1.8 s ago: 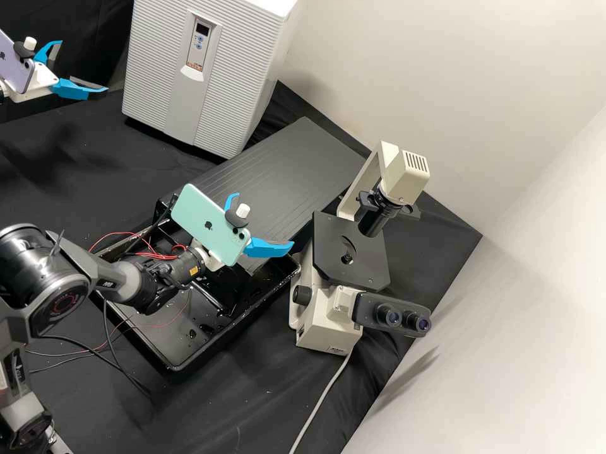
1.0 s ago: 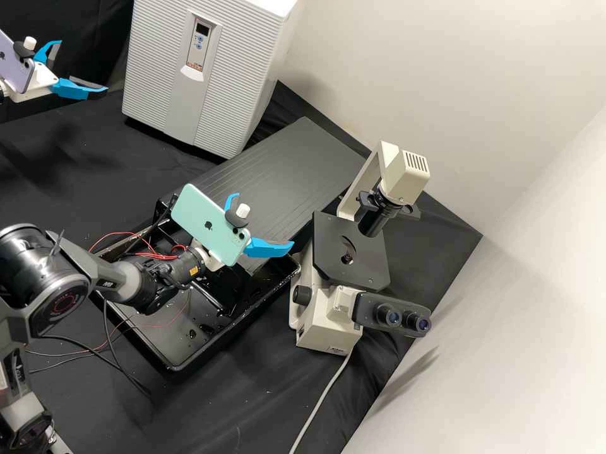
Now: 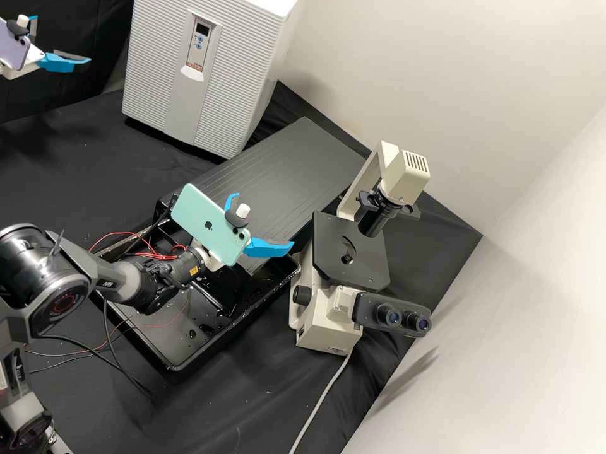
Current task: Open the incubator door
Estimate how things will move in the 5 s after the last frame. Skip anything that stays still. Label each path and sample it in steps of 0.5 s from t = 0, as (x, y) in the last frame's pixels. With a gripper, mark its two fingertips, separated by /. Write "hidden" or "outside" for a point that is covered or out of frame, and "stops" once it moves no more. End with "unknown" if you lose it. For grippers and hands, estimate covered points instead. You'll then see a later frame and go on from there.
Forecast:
left gripper: (91, 60)/(37, 16) (121, 64)/(85, 18) (133, 50)/(99, 5) (143, 56)/(116, 11) (153, 62)/(130, 18) (161, 65)/(136, 21) (163, 64)/(137, 23) (161, 64)/(135, 26) stops

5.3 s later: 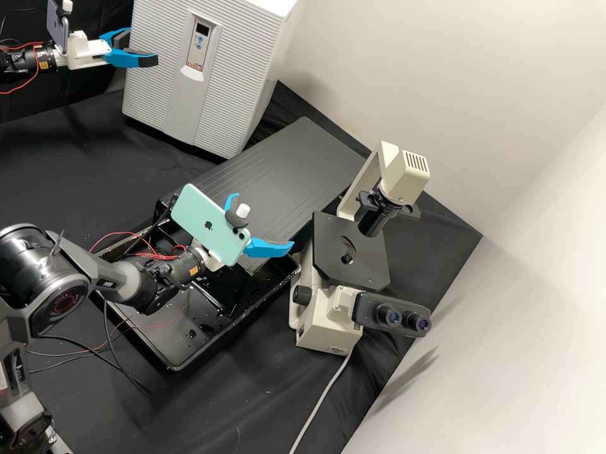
white ribbed incubator door: (195, 67) (195, 67) (195, 68) (193, 72) (191, 76) (194, 83) (198, 87) (198, 87) (198, 87) (199, 88) (204, 93)
left gripper: (157, 60)/(133, 29) (154, 54)/(132, 30) (150, 51)/(131, 32) (140, 58)/(126, 42) (130, 65)/(121, 51) (120, 78)/(118, 65) (113, 82)/(112, 71) (102, 68)/(100, 57) (110, 58)/(107, 46) (138, 73)/(136, 61) (152, 90)/(151, 77)

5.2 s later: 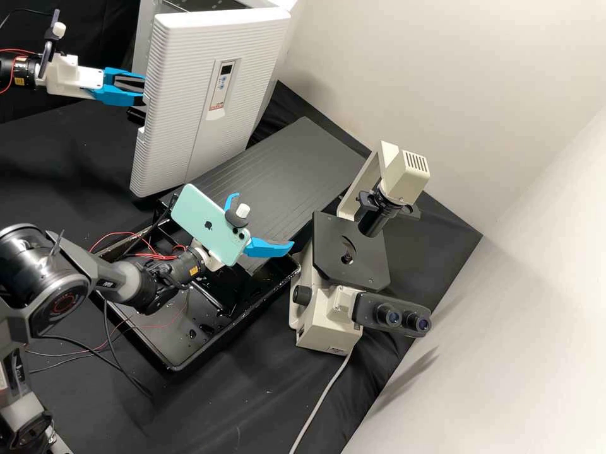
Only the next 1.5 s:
white ribbed incubator door: (206, 95) (214, 100) stops
left gripper: (157, 97)/(157, 83) (169, 102)/(169, 90) (143, 67)/(141, 53) (101, 51)/(84, 31)

